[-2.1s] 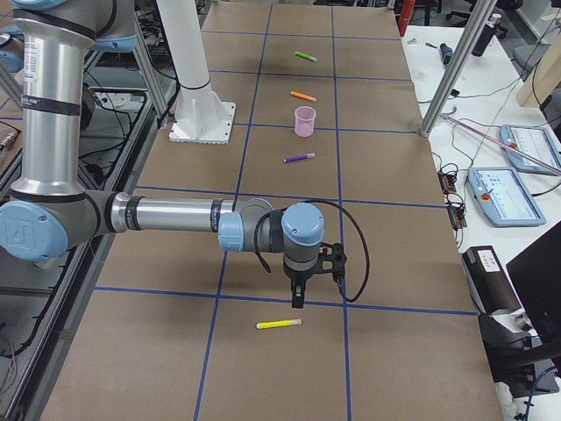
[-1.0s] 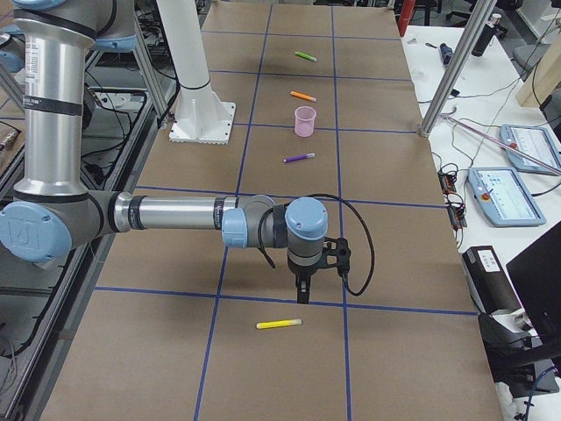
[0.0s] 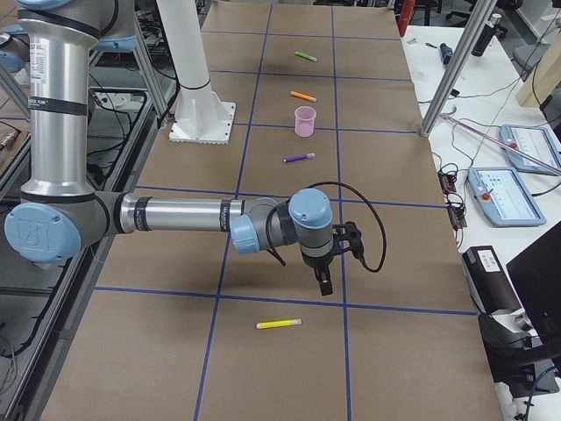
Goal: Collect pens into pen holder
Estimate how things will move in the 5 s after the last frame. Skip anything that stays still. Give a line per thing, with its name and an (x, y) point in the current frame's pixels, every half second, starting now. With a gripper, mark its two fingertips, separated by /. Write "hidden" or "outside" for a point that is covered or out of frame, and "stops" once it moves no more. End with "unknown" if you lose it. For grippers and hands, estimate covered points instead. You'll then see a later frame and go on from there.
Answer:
yellow pen: (279, 324) (279, 324) (279, 324) (279, 324) (279, 324) (281, 321) (285, 317) (291, 304) (314, 246) (337, 188) (331, 144)
robot's right gripper: (318, 260)/(326, 290) (309, 300)/(317, 329) (296, 305)/(300, 333) (292, 310)/(295, 334) (291, 315)/(293, 331) (290, 315)/(292, 329) (291, 319)/(291, 324) (302, 304)/(303, 308) (336, 245)/(339, 249) (351, 173)/(353, 176) (334, 116)/(335, 120)

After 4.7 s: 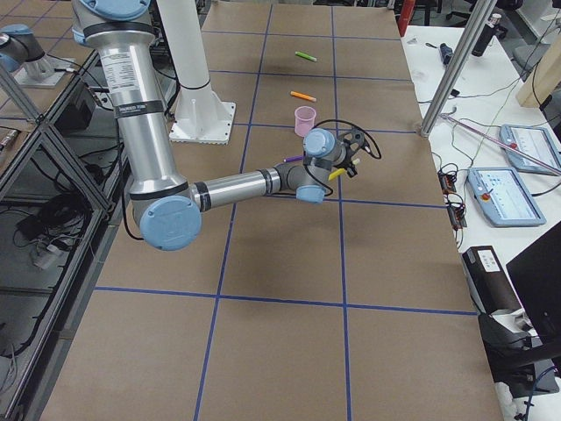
yellow pen: (344, 170) (325, 133) (308, 98) (312, 98) (314, 100) (310, 108) (307, 117) (307, 117) (307, 117) hidden hidden
robot's left gripper: outside outside outside outside outside outside outside outside (330, 11)/(324, 17) (323, 30)/(317, 37) (316, 47)/(309, 55)
robot's right gripper: (348, 153)/(350, 157) (326, 105)/(328, 108) (313, 92)/(315, 95) (317, 89)/(319, 92) (321, 92)/(323, 95) (321, 96)/(323, 99) (312, 90)/(320, 103) (324, 90)/(332, 105) (339, 107)/(345, 124) (353, 125)/(360, 144) (354, 137)/(363, 157)

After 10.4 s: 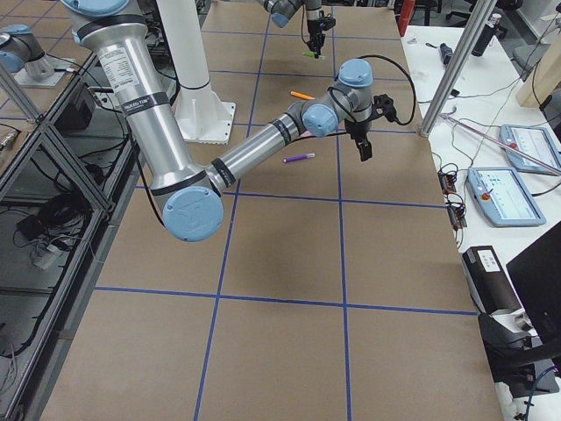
green pen: (314, 55) (320, 61) (326, 68) (321, 79) (317, 91) (314, 98) hidden hidden hidden hidden hidden
robot's left gripper: (318, 60)/(316, 61) (334, 58)/(332, 59) (331, 68)/(328, 69) (327, 87)/(323, 88) (326, 97)/(323, 98) (318, 105)/(315, 106) (321, 102)/(309, 106) (324, 97)/(309, 102) (328, 92)/(317, 98) (321, 89)/(314, 97) (314, 90)/(311, 99)

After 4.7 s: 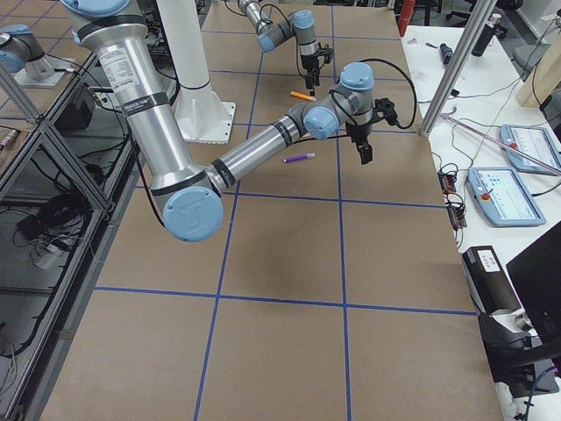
orange pen: (303, 96) (303, 96) (303, 96) (303, 96) (303, 96) (303, 96) (304, 94) (305, 91) (309, 88) (315, 85) (314, 91)
robot's left gripper: (318, 88)/(313, 97) (313, 90)/(310, 100) (314, 96)/(311, 105) (314, 99)/(311, 105) (313, 101)/(312, 105) (311, 100)/(310, 104) (309, 100)/(308, 104) (310, 97)/(309, 98) (320, 88)/(318, 90) (322, 85)/(320, 85) (319, 92)/(316, 92)

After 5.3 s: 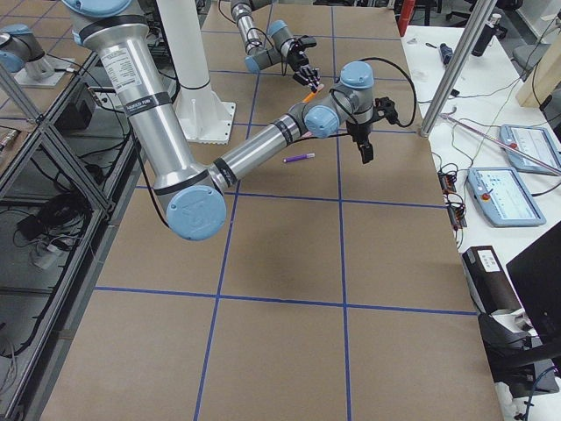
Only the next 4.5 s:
robot's left gripper: (320, 94)/(318, 95) (324, 99)/(318, 101) (326, 94)/(311, 99) (327, 80)/(312, 86) (336, 54)/(325, 61) (340, 36)/(332, 44) (334, 30)/(326, 38) stops
robot's right gripper: (356, 142)/(366, 162) (356, 143)/(366, 162) (357, 141)/(366, 161) (356, 138)/(365, 158) (351, 128)/(356, 148) (334, 127)/(339, 145) (316, 128)/(324, 143) (310, 140)/(320, 153) (306, 148)/(312, 159) (304, 151)/(309, 160)

